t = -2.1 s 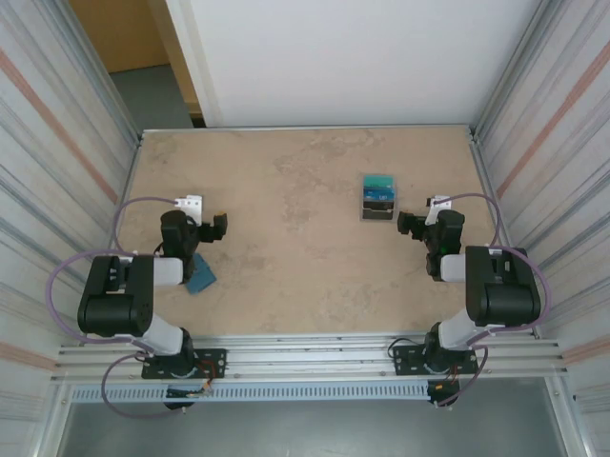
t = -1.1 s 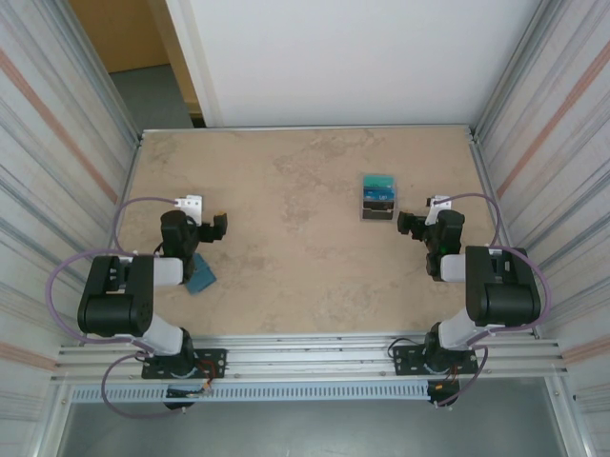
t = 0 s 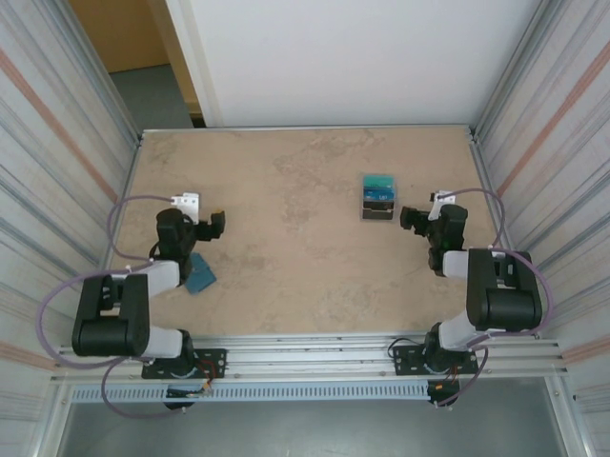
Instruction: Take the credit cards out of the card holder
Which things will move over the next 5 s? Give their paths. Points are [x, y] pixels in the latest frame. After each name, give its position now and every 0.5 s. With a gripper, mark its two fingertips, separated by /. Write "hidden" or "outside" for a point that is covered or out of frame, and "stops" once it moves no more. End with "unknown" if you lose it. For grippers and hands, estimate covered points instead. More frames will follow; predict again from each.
blue card holder wallet: [196, 273] [196, 273] [196, 273] [196, 273] [196, 273] [196, 273] [196, 273] [196, 273] [197, 273] [214, 263] [241, 249]
clear tray with cards: [378, 197] [378, 197] [378, 197] [374, 196] [355, 192] [341, 193] [327, 193] [321, 193] stops
robot's left gripper: [183, 205]/[216, 206] [158, 206]/[193, 198] [154, 227]/[184, 210] [158, 237]/[188, 220] [158, 235]/[188, 218] [159, 241]/[189, 222] [163, 250]/[191, 230] [171, 272]/[199, 251] [185, 278]/[214, 262] [189, 271]/[213, 260] [214, 253]/[237, 247]
robot's right gripper: [409, 206]/[440, 210] [425, 185]/[453, 196] [399, 185]/[422, 197] [374, 190]/[396, 201] [349, 186]/[371, 195] [327, 186]/[350, 193] [314, 188]/[338, 194] [325, 186]/[351, 193] [339, 186]/[367, 192] [350, 177]/[380, 184] [340, 190]/[368, 199]

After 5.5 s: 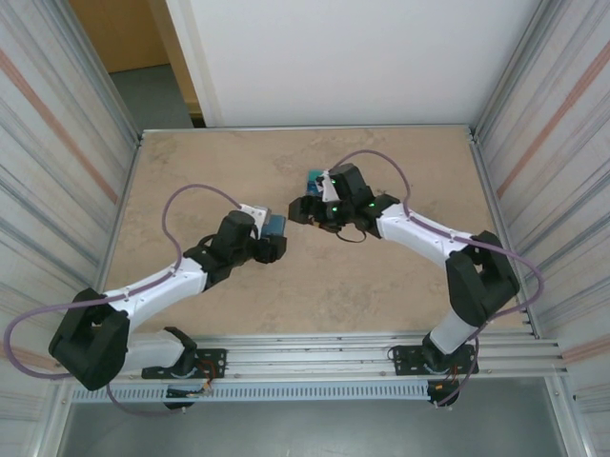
blue card holder wallet: [271, 233] [279, 231] [288, 221] [300, 216] [308, 216] [305, 217] [303, 218] [298, 220] [293, 219] stops
robot's left gripper: [262, 230]/[284, 235] [271, 220]/[292, 229] [266, 218]/[295, 232] [260, 218]/[280, 220] [291, 217]/[297, 221] [296, 221]/[300, 225] [297, 223]/[298, 224] [289, 225]/[292, 226] [285, 223]/[287, 224] stops
robot's right gripper: [287, 214]/[307, 220] [274, 215]/[288, 219] [284, 212]/[288, 213] [313, 194]/[315, 195] [310, 204]/[312, 204] [304, 205]/[305, 205] [304, 205]/[305, 205] [307, 205]/[320, 206] [296, 216]/[309, 216] [287, 214]/[299, 215] [288, 215]/[297, 215]

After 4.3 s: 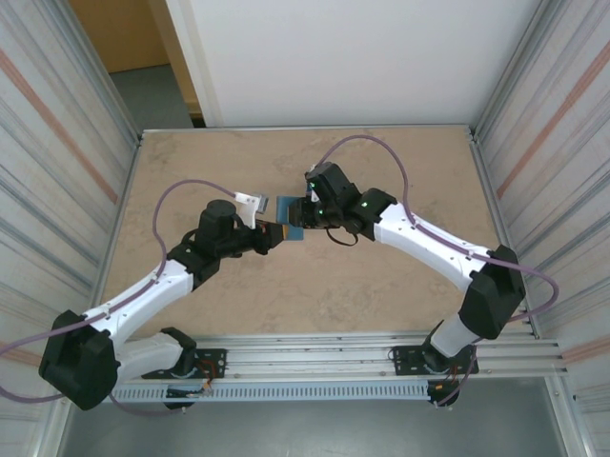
blue card holder wallet: [290, 218] [290, 218] [290, 217] [290, 217] [292, 218] [297, 220] [298, 217] [297, 211] [297, 207] [297, 204] [294, 200]
robot's left gripper: [285, 223]/[287, 224] [285, 224]/[288, 224] [286, 223]/[288, 223] [285, 221]/[287, 222] [286, 223]/[288, 224] [290, 224]/[292, 225] [289, 221]/[291, 222] [287, 215]/[288, 217] [289, 212]/[290, 213] [288, 209]/[289, 211] [286, 207]/[287, 208]
robot's right gripper: [290, 214]/[301, 214] [286, 215]/[299, 216] [292, 215]/[296, 215] [304, 215]/[306, 215] [313, 210]/[327, 210] [305, 207]/[326, 204] [306, 214]/[326, 211] [314, 214]/[324, 212] [313, 208]/[317, 207] stops

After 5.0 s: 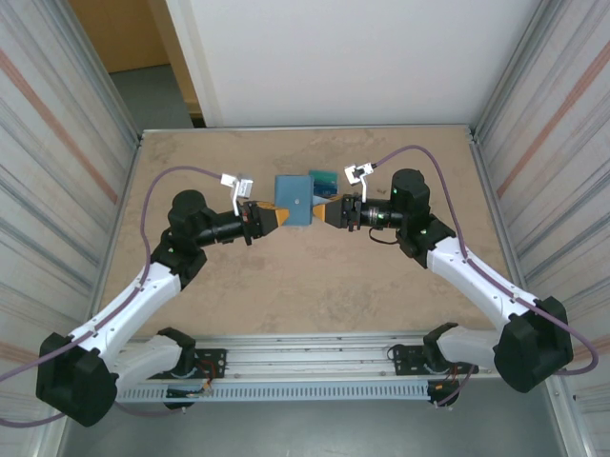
blue card holder wallet: [294, 200] [295, 203] [294, 205] [294, 207] [303, 209] [309, 212] [308, 214] [308, 217] [308, 216] [309, 219] [308, 224]
robot's left gripper: [286, 207]/[287, 208] [287, 210]/[288, 211] [288, 210]/[289, 211] [286, 209]/[294, 217] [295, 214]/[308, 220] [296, 213]/[310, 218] [297, 212]/[311, 217] [298, 216]/[312, 218] [299, 215]/[314, 217] [304, 208]/[318, 210] [304, 207]/[317, 208]
robot's right gripper: [314, 209]/[315, 207] [311, 208]/[313, 206] [309, 208]/[310, 207] [311, 210]/[311, 210] [312, 210]/[313, 209] [318, 214]/[320, 214] [320, 218]/[321, 217] [317, 217]/[319, 217] [321, 213]/[323, 213] [322, 217]/[324, 217] [318, 222]/[320, 221]

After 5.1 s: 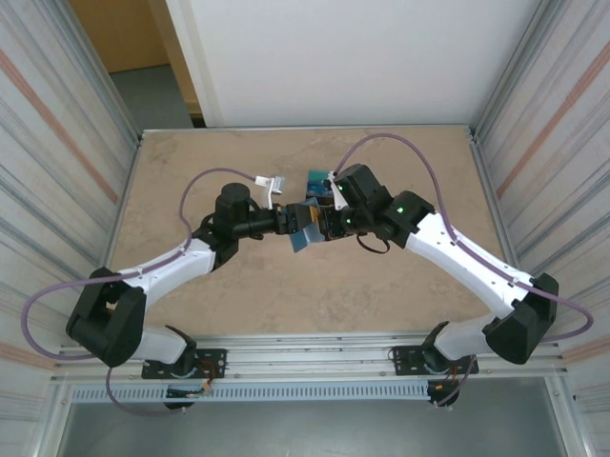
blue card holder wallet: [308, 225] [313, 222] [313, 220] [314, 218] [311, 214] [307, 212] [308, 211] [310, 212] stops
robot's right gripper: [319, 222]/[320, 221] [328, 220]/[330, 219] [329, 217]/[331, 217] [333, 215]/[335, 215] [329, 211]/[330, 211] [323, 211]/[326, 211] [323, 209]/[326, 209] [321, 209]/[333, 210] [310, 219]/[332, 218] stops

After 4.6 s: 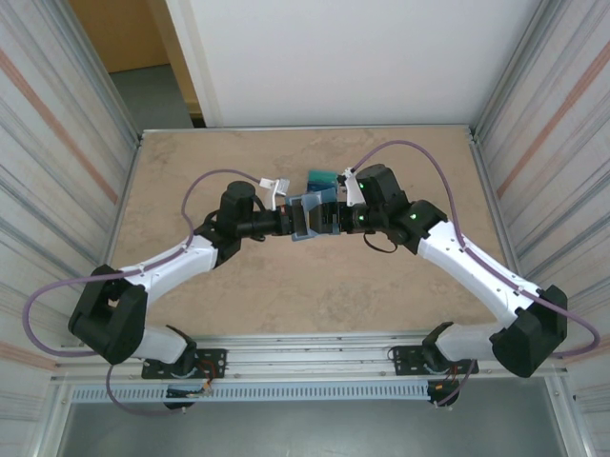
robot's right gripper: [308, 217]/[333, 216] [306, 218]/[331, 216] [307, 219]/[330, 216] [310, 213]/[333, 211] [308, 215]/[332, 212] [309, 216]/[332, 214] [313, 217]/[339, 215] [326, 211]/[352, 210] [353, 203]/[377, 204] [316, 216]/[336, 210] [310, 221]/[329, 215]

